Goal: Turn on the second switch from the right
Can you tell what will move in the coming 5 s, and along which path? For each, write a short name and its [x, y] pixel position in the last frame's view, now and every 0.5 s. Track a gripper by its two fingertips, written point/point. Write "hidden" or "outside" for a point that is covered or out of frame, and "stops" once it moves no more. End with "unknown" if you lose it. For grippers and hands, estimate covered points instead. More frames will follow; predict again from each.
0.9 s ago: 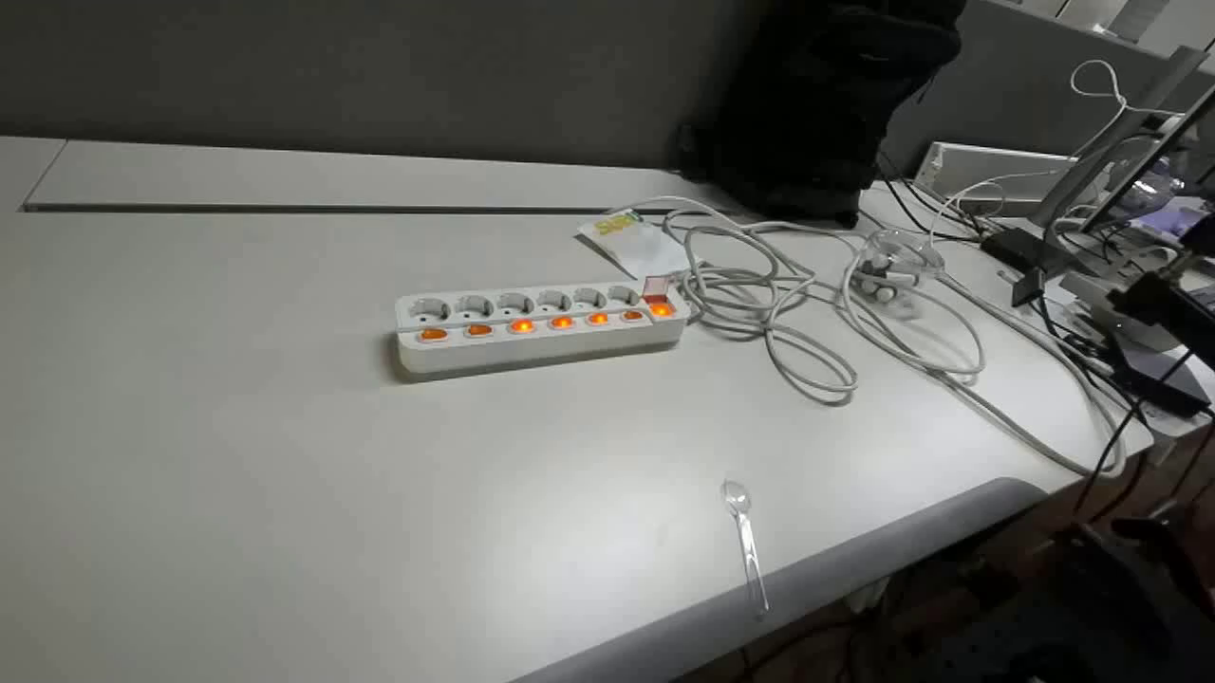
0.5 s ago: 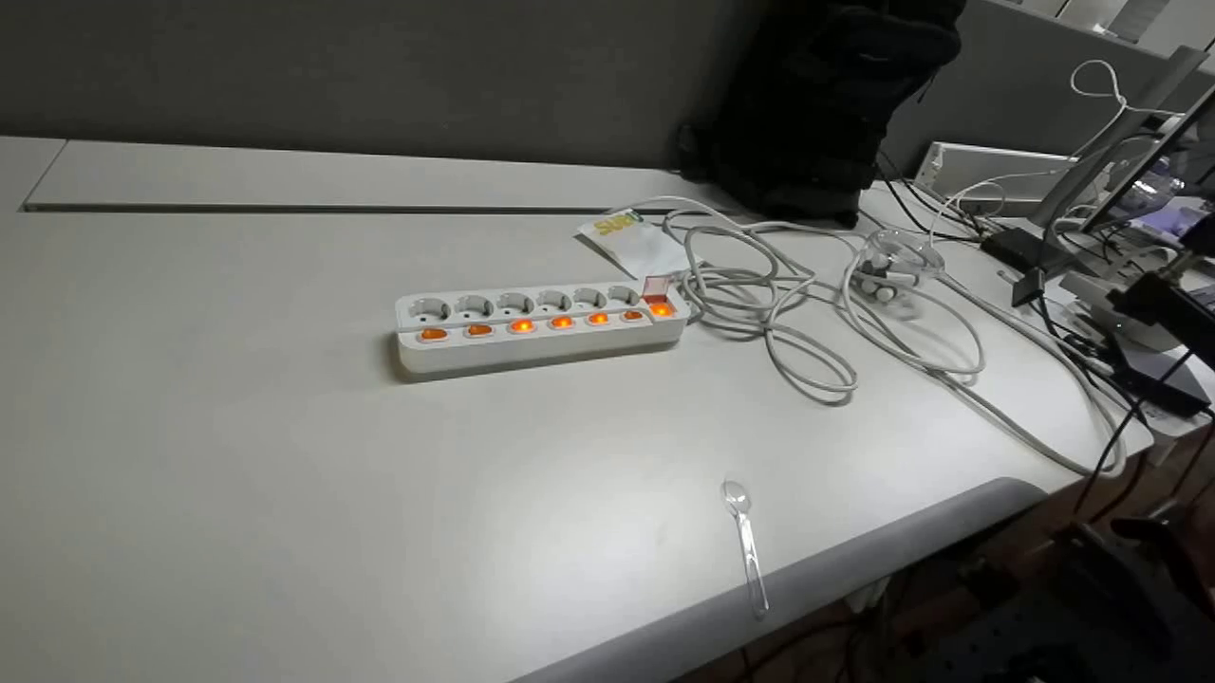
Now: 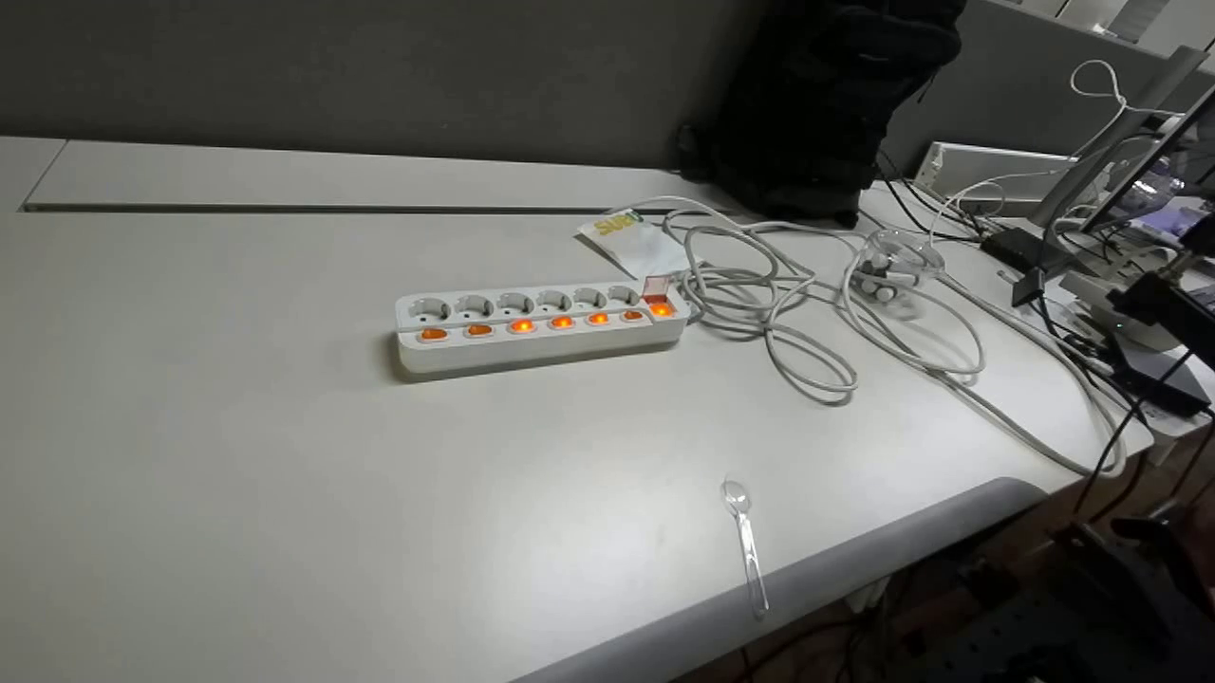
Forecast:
black robot gripper: outside outside [964, 65]/[904, 47] [821, 122]/[799, 114] [756, 182]/[742, 175] [707, 230]/[700, 224] [693, 246]/[685, 240] [679, 262]/[671, 256] [664, 271]/[657, 265] [657, 278]/[651, 273] [655, 300]/[650, 295]

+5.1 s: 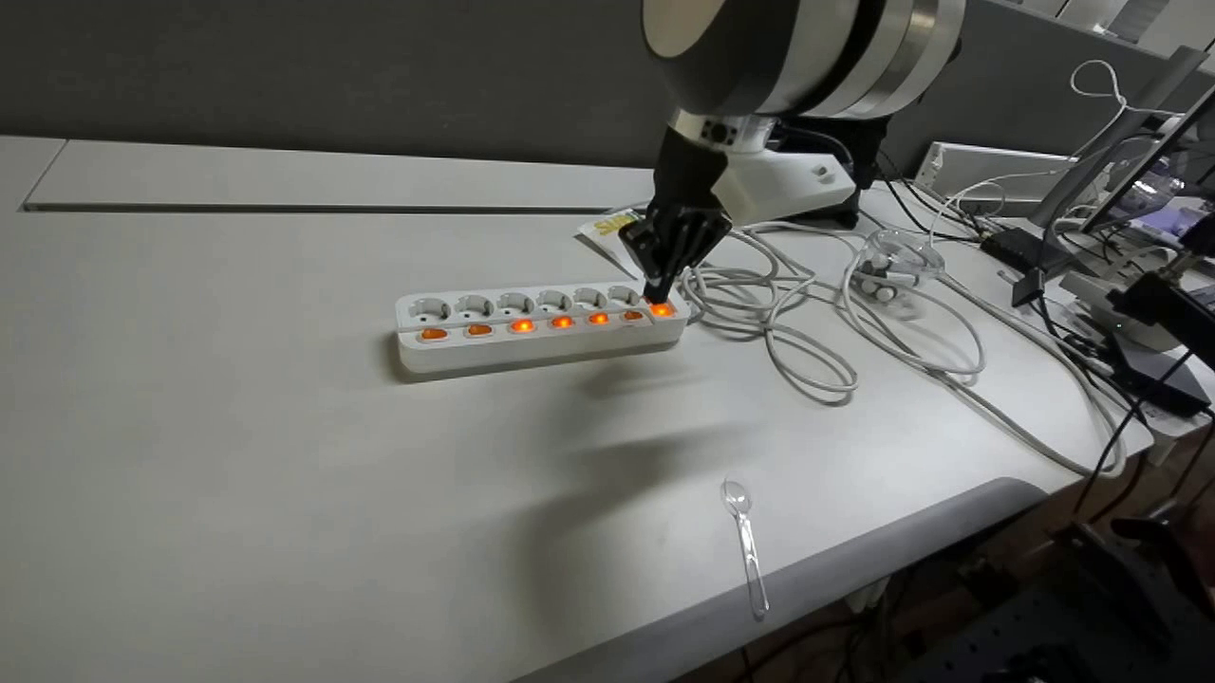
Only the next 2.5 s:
black robot gripper: [655, 304]/[649, 298] [652, 306]/[647, 301] [650, 309]/[644, 303] [645, 313]/[639, 308] [634, 323]/[629, 317] [635, 323]/[630, 317]

